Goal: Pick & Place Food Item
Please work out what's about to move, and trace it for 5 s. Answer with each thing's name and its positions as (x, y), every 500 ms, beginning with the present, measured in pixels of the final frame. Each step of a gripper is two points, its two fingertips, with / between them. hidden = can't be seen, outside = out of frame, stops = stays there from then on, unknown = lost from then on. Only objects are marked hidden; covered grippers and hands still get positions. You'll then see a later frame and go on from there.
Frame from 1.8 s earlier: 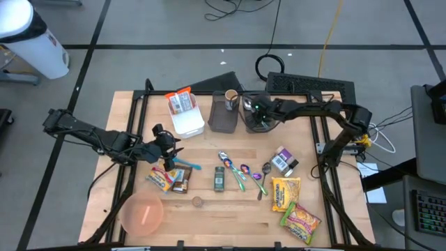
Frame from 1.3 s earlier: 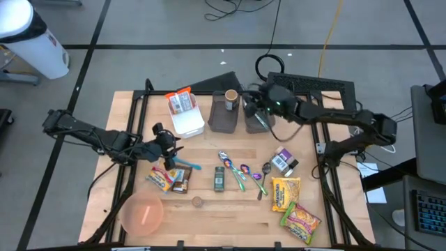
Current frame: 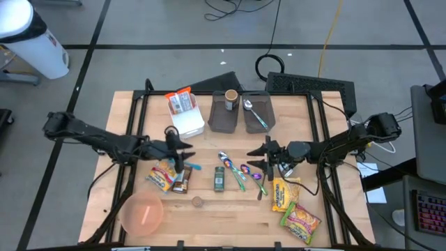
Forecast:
robot's left gripper: (194, 147)/(197, 154) (209, 169)/(209, 177) (215, 182)/(217, 190) (207, 183)/(210, 190) (188, 184)/(194, 190) (180, 192)/(187, 197) (171, 181)/(178, 185) (170, 174)/(176, 178) (168, 176)/(174, 180) (169, 177)/(172, 178) (164, 177)/(164, 177)
robot's right gripper: (247, 161)/(247, 154) (248, 170)/(247, 162) (253, 180)/(249, 172) (255, 183)/(249, 172) (258, 175)/(253, 164) (257, 172)/(252, 161) stops

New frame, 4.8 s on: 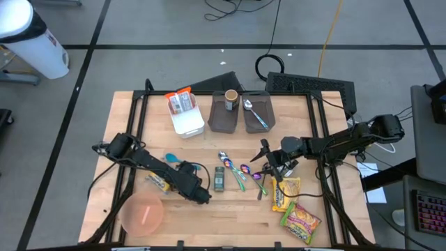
colorful snack packet with blue back: (163, 178) (162, 176) (169, 165) (176, 154) (183, 142) (195, 151) (208, 160) (218, 167) (223, 166) stops
robot's left gripper: (169, 177)/(169, 177) (166, 174)/(166, 174) (169, 162)/(169, 162) (170, 146)/(170, 146) (179, 125)/(179, 125) (183, 116)/(183, 116) (206, 148)/(206, 148) (225, 163)/(225, 163) (230, 167)/(230, 167) (231, 170)/(231, 170) (231, 171)/(231, 171)
robot's right gripper: (254, 173)/(250, 162) (254, 172)/(250, 161) (253, 171)/(250, 160) (253, 170)/(249, 159) (251, 167)/(249, 156) (250, 166)/(247, 154) (250, 171)/(245, 158) (248, 175)/(243, 163) (240, 175)/(235, 163) (236, 168)/(233, 156) (238, 172)/(234, 161)

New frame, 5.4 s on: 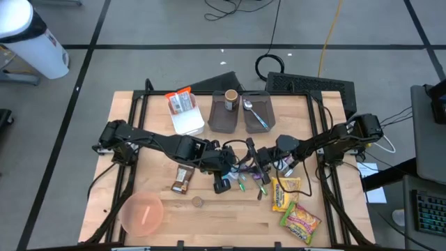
colorful snack packet with blue back: (225, 167) (225, 167) (225, 167) (225, 165) (224, 163) (224, 162) (219, 160) (203, 139) (189, 118) (185, 112) (184, 110)
robot's left gripper: (231, 170)/(231, 170) (231, 170)/(231, 171) (231, 162)/(234, 168) (226, 155)/(230, 163) (227, 156)/(229, 161) (225, 158)/(225, 159) (222, 156)/(222, 157) (202, 137)/(202, 138) (186, 114)/(186, 114) (179, 101)/(179, 101) (180, 101)/(180, 101)
robot's right gripper: (237, 171)/(235, 166) (236, 169)/(236, 169) (234, 162)/(234, 162) (234, 158)/(234, 158) (234, 157)/(234, 157) (234, 157)/(234, 157) (234, 159)/(234, 157) (236, 162)/(233, 151) (235, 163)/(232, 150) (234, 152)/(232, 140) (234, 143)/(233, 132)

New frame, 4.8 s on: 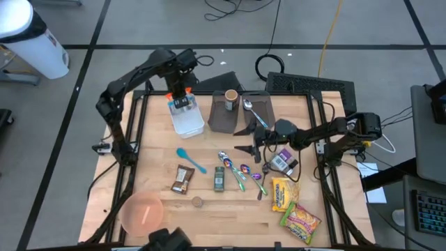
robot's left gripper: (180, 101)/(180, 101) (181, 102)/(181, 102) (182, 103)/(182, 103) (181, 100)/(181, 100) (176, 96)/(178, 100) (173, 90)/(175, 94) (199, 98)/(200, 103) (218, 140)/(219, 146) (226, 159)/(226, 165) (227, 160)/(227, 166) (223, 165)/(223, 172)
robot's right gripper: (234, 146)/(233, 135) (234, 142)/(234, 131) (234, 141)/(234, 130) (234, 141)/(234, 130) (234, 141)/(234, 130) (234, 139)/(234, 128) (234, 142)/(234, 131) (234, 153)/(233, 143) (240, 184)/(236, 173) (243, 194)/(239, 182) (242, 199)/(240, 188)

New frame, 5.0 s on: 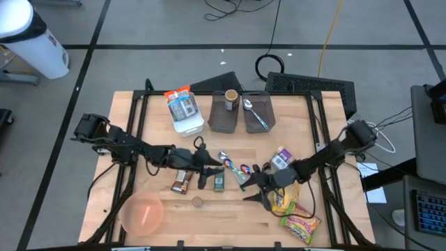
blue plastic spoon: (190, 160) (190, 160) (190, 160) (190, 160) (191, 160) (191, 160) (194, 160) (200, 157) (211, 145) (223, 133) (227, 131)
robot's left gripper: (223, 165)/(223, 172) (201, 158)/(204, 164) (176, 142)/(180, 145) (176, 148)/(180, 151) (179, 149)/(183, 152) (179, 151)/(181, 153) (183, 151)/(183, 151) (190, 143)/(190, 143) (201, 122)/(201, 123) (212, 121)/(212, 121) (216, 122)/(216, 122)
robot's right gripper: (242, 199)/(240, 188) (239, 198)/(237, 187) (237, 185)/(235, 174) (238, 184)/(235, 172) (238, 182)/(235, 170) (238, 182)/(235, 170) (238, 181)/(235, 170) (236, 166)/(236, 153) (231, 151)/(234, 139) (225, 143)/(231, 132) (228, 135)/(234, 126)

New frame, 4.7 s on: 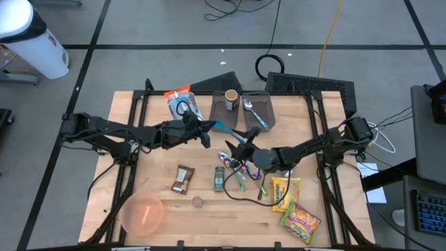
blue plastic spoon: (227, 131) (227, 131) (227, 130) (227, 130) (227, 130) (234, 121) (245, 108) (256, 94) (252, 100) (255, 107) (254, 109)
robot's left gripper: (216, 122)/(216, 122) (216, 122)/(216, 122) (216, 122)/(216, 122) (216, 122)/(217, 123) (216, 122)/(218, 124) (213, 116)/(217, 123) (208, 116)/(212, 124) (207, 118)/(211, 126) (203, 124)/(207, 131) stops
robot's right gripper: (226, 140)/(232, 130) (228, 135)/(234, 126) (230, 132)/(232, 129) (231, 131)/(232, 130) (231, 131)/(232, 130) (236, 127)/(236, 126) (255, 103)/(255, 102) (259, 94)/(259, 93) (255, 102)/(255, 101) (256, 109)/(257, 109) (254, 109)/(255, 109)

